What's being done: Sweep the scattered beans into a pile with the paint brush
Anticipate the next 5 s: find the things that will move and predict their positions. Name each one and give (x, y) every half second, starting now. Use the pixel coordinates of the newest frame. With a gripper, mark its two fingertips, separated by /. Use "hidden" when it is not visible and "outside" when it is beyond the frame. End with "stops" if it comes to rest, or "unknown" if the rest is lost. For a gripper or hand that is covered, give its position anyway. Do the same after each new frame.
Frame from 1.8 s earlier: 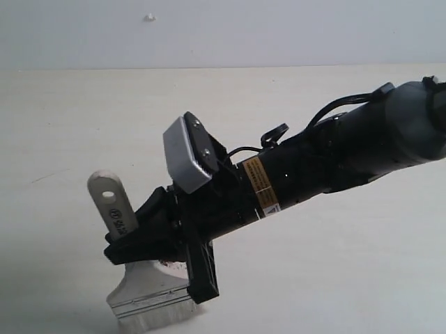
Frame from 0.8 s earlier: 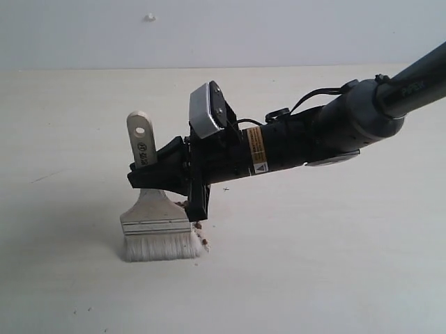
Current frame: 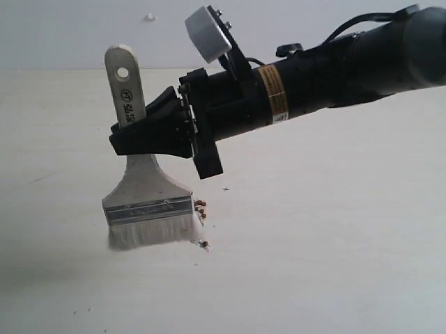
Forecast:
wide paint brush with pale wooden handle: (144, 174) (176, 232) (175, 219) (168, 182) (172, 143) (184, 162) (165, 174) (182, 163) (255, 156) (259, 201) (240, 240)
robot's right gripper: (111, 142)/(112, 136) (141, 211)/(140, 204) (152, 205)/(151, 199) (141, 176)/(140, 170) (149, 45)/(155, 40) (189, 136)/(196, 132) (156, 139)/(164, 136) (152, 116)/(161, 113) (216, 105)/(224, 101) (244, 155)/(251, 156) (218, 196)/(223, 198)

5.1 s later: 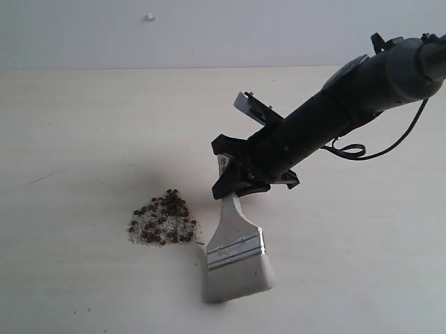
wide paint brush with pale wooden handle: (236, 247) (245, 241) (254, 234) (263, 228) stops
robot's right gripper: (216, 193)/(221, 196) (228, 187)/(235, 189) (286, 120)/(288, 120) (351, 102)/(351, 102) (353, 96)/(353, 96) outside outside outside stops

